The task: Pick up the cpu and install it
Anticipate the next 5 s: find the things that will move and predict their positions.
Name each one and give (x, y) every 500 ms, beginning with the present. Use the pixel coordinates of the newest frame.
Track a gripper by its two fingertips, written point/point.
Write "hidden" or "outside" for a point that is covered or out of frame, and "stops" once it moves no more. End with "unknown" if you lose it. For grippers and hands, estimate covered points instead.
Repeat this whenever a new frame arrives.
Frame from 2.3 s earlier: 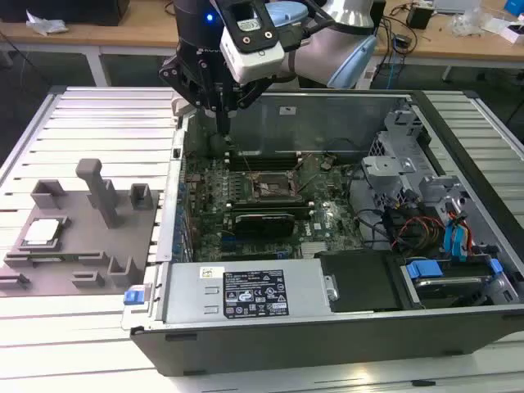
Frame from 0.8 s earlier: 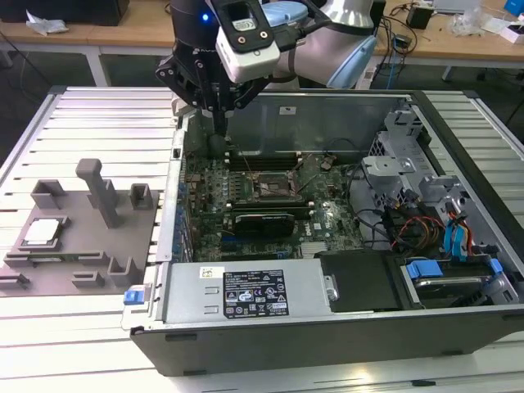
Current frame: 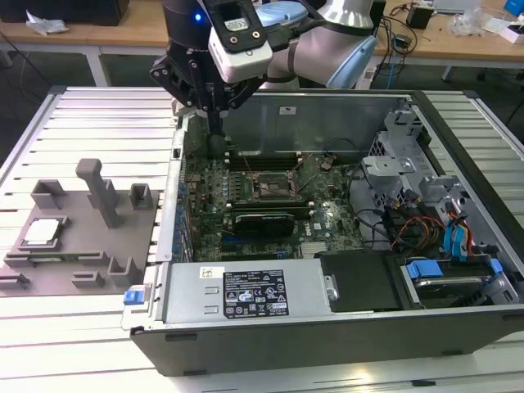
gripper: (217, 135)/(217, 135) (216, 135)/(215, 135) (213, 135)/(213, 135) (210, 135)/(210, 135) (207, 135)/(206, 135) (203, 135)/(202, 135) (199, 135)/(199, 135) (195, 135)/(195, 135) (190, 135)/(190, 135) (186, 135)/(185, 135) (180, 135)/(180, 135)

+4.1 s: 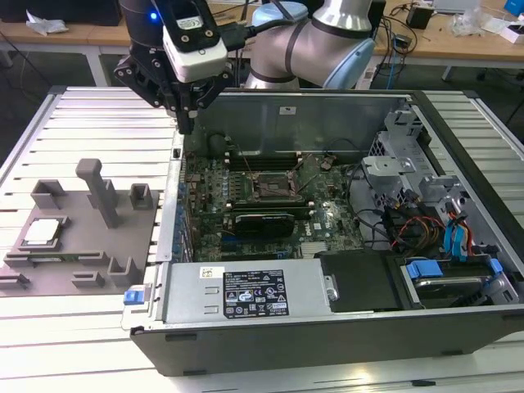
gripper: (190, 135)/(189, 135) (184, 135)/(184, 135) (180, 135)/(179, 135) (174, 135)/(174, 135) (169, 135)/(168, 135) (162, 135)/(161, 135) (153, 135)/(153, 135) (141, 135)/(141, 135) (132, 136)/(131, 136) (121, 136)/(120, 136) (107, 136)/(107, 136)

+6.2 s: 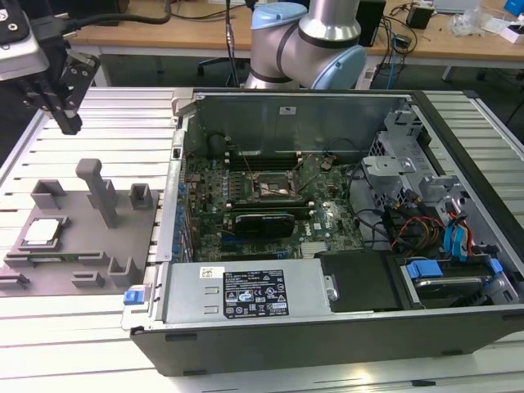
gripper: (78, 136)/(78, 136) (66, 136)/(65, 136) (54, 136)/(53, 136) (44, 138)/(44, 138) (39, 144)/(38, 144) (37, 149)/(36, 149) (35, 156)/(35, 156) (35, 163)/(34, 163) (34, 174)/(33, 174) (34, 181)/(33, 181) (36, 186)/(35, 186)

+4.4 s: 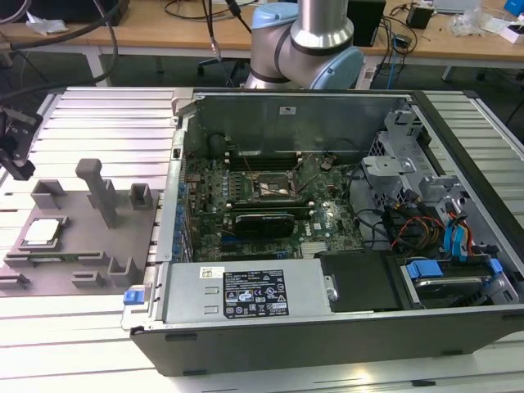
gripper: (33, 180)/(33, 180) (35, 185)/(35, 185) (38, 190)/(37, 190) (38, 191)/(38, 191) (38, 191)/(38, 191) (38, 191)/(38, 191) (32, 191)/(31, 191) (23, 192)/(23, 192) (18, 193)/(18, 193) (14, 194)/(14, 194) (13, 197)/(13, 197)

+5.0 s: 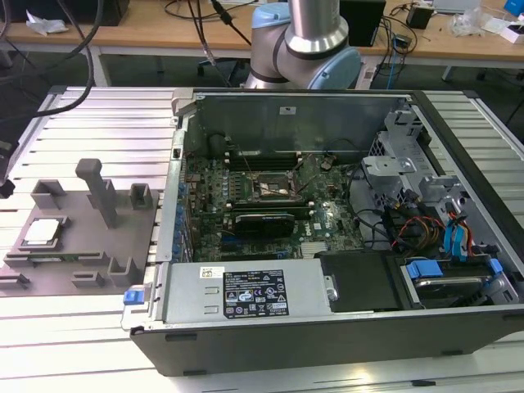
gripper: (13, 197)/(13, 197) (18, 203)/(17, 203) (18, 203)/(18, 203) (21, 206)/(20, 206) (24, 209)/(24, 209) (30, 213)/(29, 213) (34, 217)/(34, 217) (38, 221)/(38, 221) (41, 225)/(41, 225) (43, 228)/(43, 228) (44, 231)/(44, 231)

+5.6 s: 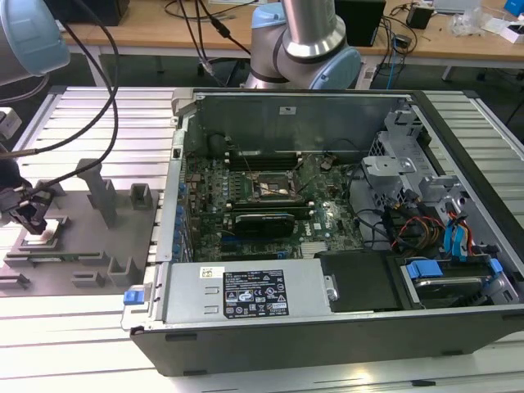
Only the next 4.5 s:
gripper: (46, 233)/(45, 233) (48, 233)/(43, 233) (59, 232)/(31, 232) (62, 233)/(28, 233) stops

